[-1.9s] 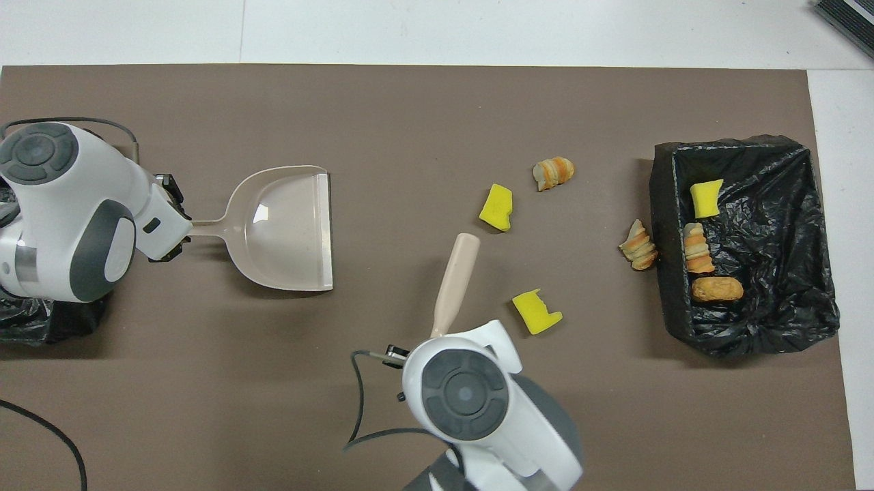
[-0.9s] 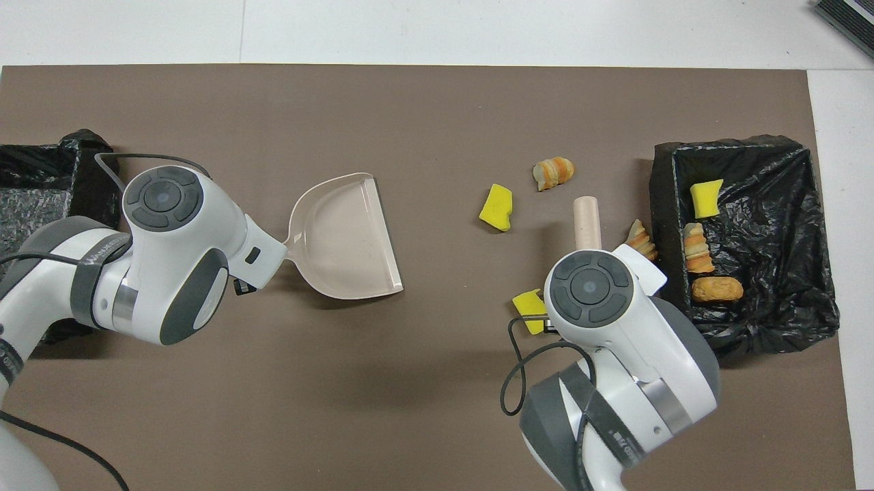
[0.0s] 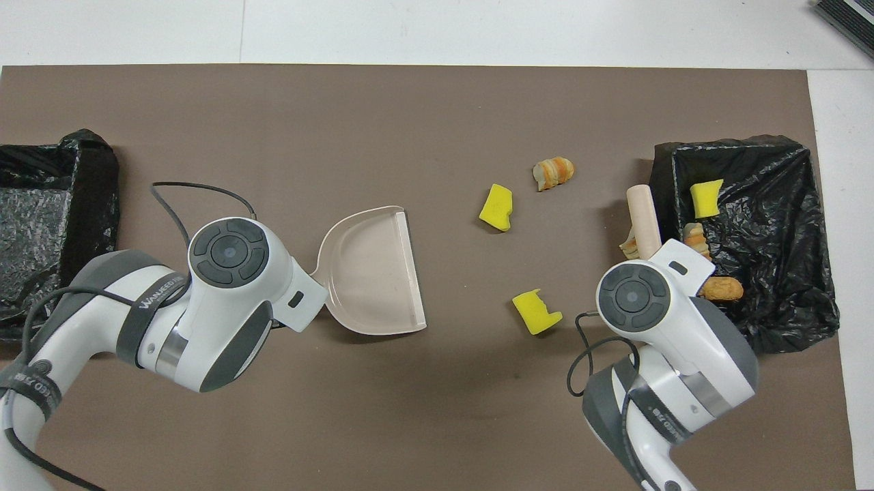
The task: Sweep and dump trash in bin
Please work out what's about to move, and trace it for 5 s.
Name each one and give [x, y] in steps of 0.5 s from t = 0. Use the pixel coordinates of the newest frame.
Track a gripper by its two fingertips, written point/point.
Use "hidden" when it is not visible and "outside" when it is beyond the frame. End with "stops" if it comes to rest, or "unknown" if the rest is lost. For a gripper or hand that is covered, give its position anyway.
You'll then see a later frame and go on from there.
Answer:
beige hand brush: [653, 269] [627, 282] [563, 295] [617, 268] [635, 261] [568, 281] [549, 270] [579, 221] [593, 184] [559, 192] [498, 232]
yellow sponge piece: [496, 207] [496, 207] [496, 207] [496, 207] [496, 207] [496, 207] [492, 206] [490, 206] [490, 206] [482, 211] [448, 239]
striped bread roll piece: [553, 172] [553, 172] [553, 172] [553, 172] [553, 172] [553, 172] [553, 172] [553, 172] [553, 172] [529, 182] [474, 216]
croissant piece with pale underside: [638, 245] [639, 241] [634, 236] hidden [631, 237] [587, 247] [570, 250] [572, 250] [572, 250] hidden hidden
robot's right gripper: [669, 309]/[653, 310] [642, 320]/[627, 322] [569, 341]/[553, 342] [628, 313]/[612, 312] [651, 298]/[636, 298] [587, 317]/[572, 318] [544, 323]/[528, 324] [601, 269]/[585, 271] [609, 213]/[595, 215] [589, 218]/[576, 219] [503, 267]/[489, 267]

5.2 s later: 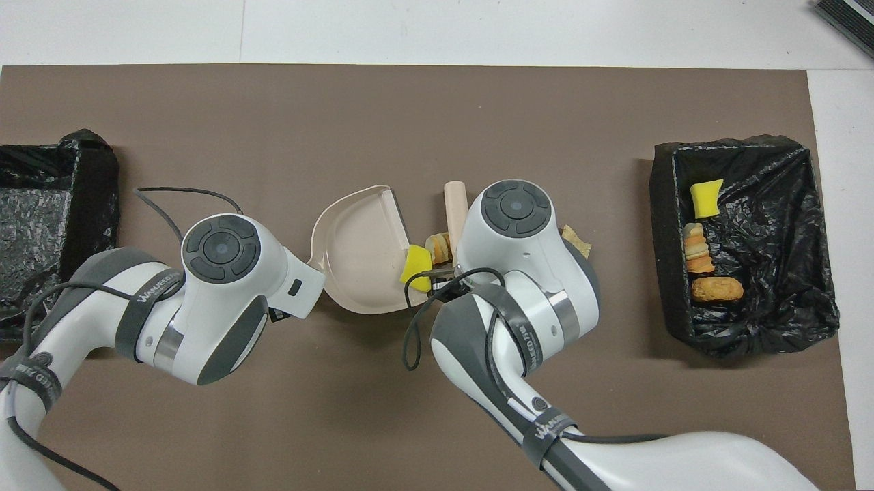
beige dustpan: [351, 256] [352, 257] [363, 266] [387, 284] [400, 294] [401, 295] [399, 295] [397, 294] [391, 289] [360, 260] [311, 230]
beige hand brush: [463, 263] [443, 267] [454, 261] [530, 258] [606, 275] [592, 310] [517, 323] [444, 327] [428, 309] [486, 292] [562, 299]
yellow sponge piece: [417, 267] [382, 282] [373, 295] [393, 312] [407, 322] [408, 323] [399, 319] [386, 313] [371, 302] [349, 286] [297, 260]
notched yellow-green sponge piece: hidden hidden hidden [531, 314] [531, 314] [531, 314] [480, 323] [421, 333] [403, 320] [384, 297] [335, 271]
striped bread roll piece: [440, 247] [412, 266] [407, 281] [427, 298] [439, 306] [441, 307] [428, 306] [412, 305] [398, 296] [368, 273] [321, 245]
croissant piece with pale underside: [572, 250] [572, 250] [572, 250] hidden [572, 250] [552, 254] [487, 266] [423, 276] [406, 266] [384, 239] [332, 211]
robot's left gripper: [279, 288]/[273, 271] [279, 288]/[274, 271] [281, 288]/[277, 271] [311, 303]/[309, 286] [325, 321]/[321, 304] [325, 323]/[320, 306] [323, 322]/[318, 305] [323, 318]/[319, 300] [319, 311]/[315, 294] [289, 284]/[286, 267] [230, 255]/[228, 237]
robot's right gripper: [474, 300]/[460, 301] [430, 334]/[415, 335] [466, 314]/[450, 314] [535, 308]/[520, 306] [636, 313]/[621, 312] [605, 351]/[591, 352] [530, 385]/[516, 386] [451, 377]/[437, 376] [432, 359]/[418, 358] [472, 349]/[456, 347] [578, 353]/[562, 354]

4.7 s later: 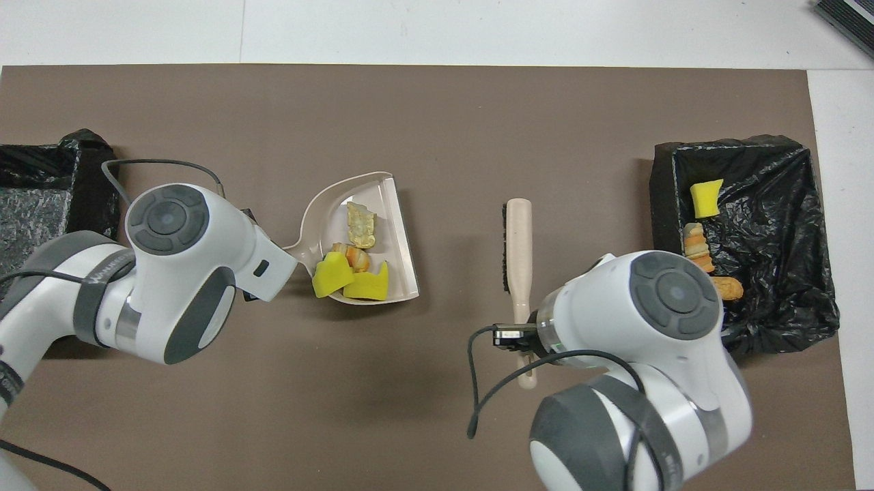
beige dustpan: [344, 244] [279, 216] [174, 217] [46, 253] [3, 258] [1, 245] [0, 218] hidden hidden [30, 199] [139, 186]
beige hand brush: [520, 288] [602, 311] [503, 369] [414, 389] [399, 390] stops
yellow sponge piece: [332, 273] [264, 247] [144, 247] [14, 276] hidden hidden hidden [3, 199] hidden hidden hidden
notched yellow-green sponge piece: [366, 282] [305, 261] [194, 265] [60, 303] hidden hidden hidden hidden [29, 282] stops
striped bread roll piece: [351, 258] [291, 233] [183, 233] [56, 265] hidden hidden [3, 241] [8, 248] stops
croissant piece with pale underside: [361, 224] [304, 198] [205, 199] [74, 232] [4, 230] [4, 222] [22, 210] [19, 206] stops
robot's left gripper: [264, 268]/[261, 251] [192, 240]/[190, 221] [76, 227]/[78, 207] outside outside outside outside outside outside outside [20, 204]/[17, 182]
robot's right gripper: [525, 344]/[509, 343] [616, 362]/[602, 363] [525, 418]/[509, 420] [420, 441]/[405, 442] [407, 435]/[393, 436] [422, 415]/[378, 415] [535, 328]/[474, 320] [699, 251]/[626, 244] [750, 224]/[672, 218] [734, 244]/[656, 240] [733, 244]/[655, 240]

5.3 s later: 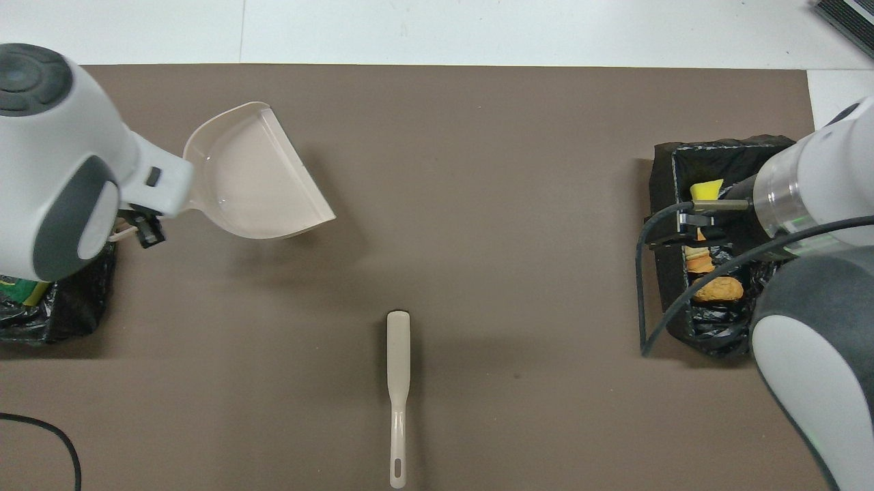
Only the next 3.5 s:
beige dustpan: [240, 183] [357, 188] [397, 202] [411, 215] [421, 225] stops
robot's left gripper: [151, 226]/[141, 208] [315, 259]/[299, 250] [392, 267]/[374, 265] [421, 285]/[400, 284] [384, 235]/[329, 239] [257, 192]/[199, 190] [153, 216]/[86, 209] [139, 239]/[69, 229]
robot's right gripper: [733, 244]/[655, 240] [773, 213]/[693, 208] [799, 181]/[718, 175] [805, 179]/[723, 174] [806, 183]/[724, 177] [803, 186]/[721, 180] [803, 206]/[721, 201] [796, 232]/[715, 227]

